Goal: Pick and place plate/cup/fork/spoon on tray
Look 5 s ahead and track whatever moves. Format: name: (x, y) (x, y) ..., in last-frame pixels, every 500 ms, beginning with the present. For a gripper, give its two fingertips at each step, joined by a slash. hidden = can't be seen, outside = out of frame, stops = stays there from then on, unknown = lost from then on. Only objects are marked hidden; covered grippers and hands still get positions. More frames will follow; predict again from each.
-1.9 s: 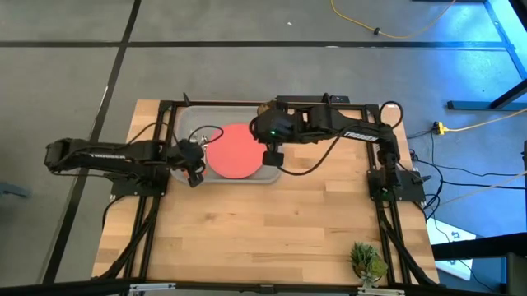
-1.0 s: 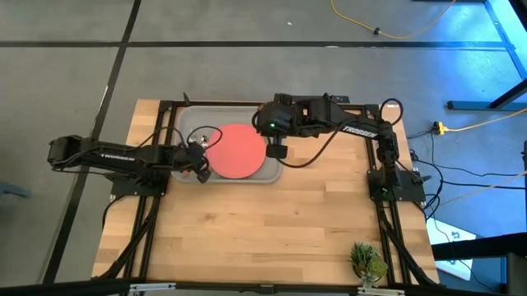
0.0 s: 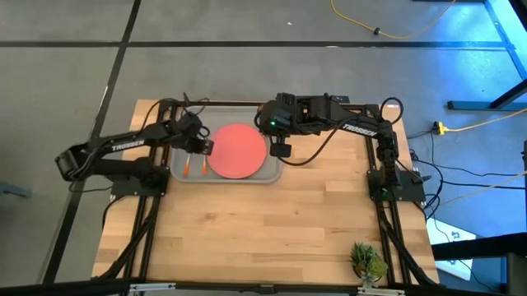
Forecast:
robot's left gripper: (206, 149)/(206, 149) (206, 158)/(206, 158) (208, 158)/(208, 158) (211, 155)/(211, 155) (208, 153)/(208, 153) (207, 152)/(207, 152) (207, 154)/(207, 154) (206, 152)/(206, 152) (202, 151)/(202, 151) (215, 144)/(215, 144) (219, 127)/(219, 127)
robot's right gripper: (271, 126)/(271, 126) (270, 126)/(271, 126) (270, 126)/(271, 126) (270, 126)/(270, 126) (270, 126)/(270, 126) (270, 128)/(270, 128) (270, 128)/(270, 128) (270, 129)/(270, 129) (270, 129)/(270, 129) (270, 129)/(270, 129) (281, 150)/(281, 149)

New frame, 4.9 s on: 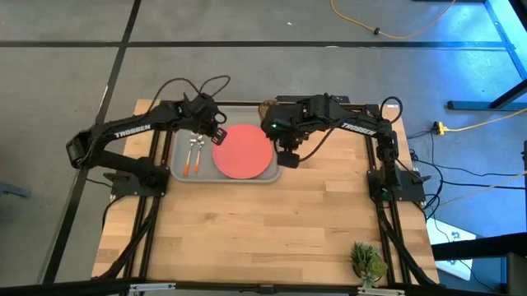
robot's left gripper: (218, 129)/(218, 129) (222, 124)/(222, 124) (224, 116)/(224, 116) (223, 114)/(223, 114) (222, 113)/(222, 113) (222, 112)/(222, 112) (222, 112)/(222, 112) (203, 129)/(203, 129) (207, 162)/(207, 162) (205, 171)/(205, 171) (202, 176)/(202, 176)
robot's right gripper: (281, 144)/(281, 143) (275, 172)/(275, 172) (271, 169)/(271, 168) (270, 163)/(270, 163) (275, 166)/(275, 165) (271, 163)/(271, 163) (264, 159)/(264, 159) (266, 162)/(266, 162) (267, 165)/(267, 165) (268, 171)/(268, 171) (269, 175)/(269, 174)

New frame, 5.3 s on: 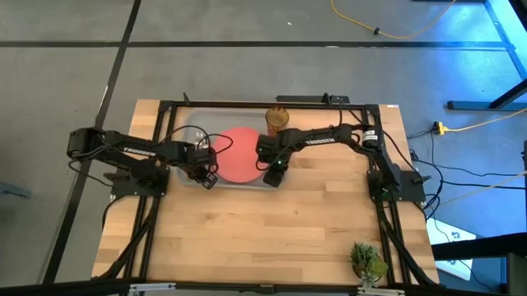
gray tray: (235, 150) (238, 157) (241, 165) (244, 172) (246, 175) (246, 175) (248, 176) (251, 177) (254, 178) stops
red plate: (240, 155) (243, 163) (246, 171) (249, 177) (251, 180) (252, 180) (254, 181) (257, 182) (261, 184) (265, 184) (265, 184)
amber cup: (277, 123) (280, 130) (284, 137) (287, 143) (288, 145) (289, 144) (290, 145) (294, 147) (298, 148) stops
orange-handled fork: (196, 156) (198, 165) (201, 174) (203, 182) (204, 185) (205, 186) (207, 186) (209, 186) (213, 187) (217, 189) (217, 189)
orange-handled spoon: (205, 156) (207, 165) (210, 174) (212, 181) (213, 184) (214, 185) (216, 186) (218, 187) (222, 188) stops
robot's left gripper: (205, 179)/(205, 179) (207, 189)/(207, 189) (210, 199)/(210, 199) (211, 208)/(211, 208) (214, 209)/(214, 209) (205, 189)/(205, 189) (194, 181)/(194, 181) (192, 183)/(192, 183) (199, 183)/(199, 183) (202, 184)/(202, 184) (206, 173)/(206, 173)
robot's right gripper: (274, 179)/(274, 179) (278, 185)/(278, 185) (284, 195)/(285, 194) (287, 201)/(287, 201) (289, 202)/(289, 202) (287, 185)/(287, 185) (293, 185)/(293, 184) (298, 188)/(298, 188) (304, 191)/(304, 191) (305, 189)/(305, 188) (302, 178)/(302, 178)

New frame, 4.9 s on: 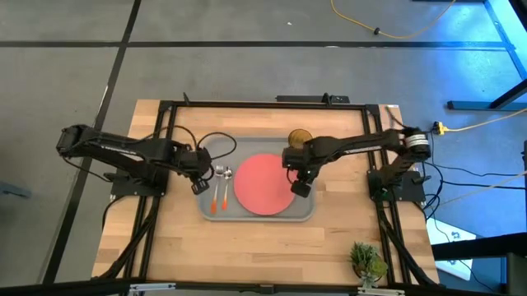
robot's left gripper: (204, 174)/(204, 174) (209, 163)/(209, 163) (194, 146)/(194, 146) (168, 135)/(168, 135) (165, 136)/(165, 136) (191, 151)/(191, 151) (205, 164)/(205, 164) (209, 172)/(209, 172) stops
robot's right gripper: (302, 181)/(302, 181) (309, 172)/(309, 172) (330, 151)/(330, 151) (356, 146)/(356, 145) (359, 151)/(359, 151) (350, 158)/(350, 158) (341, 164)/(341, 164) (332, 173)/(332, 173) stops

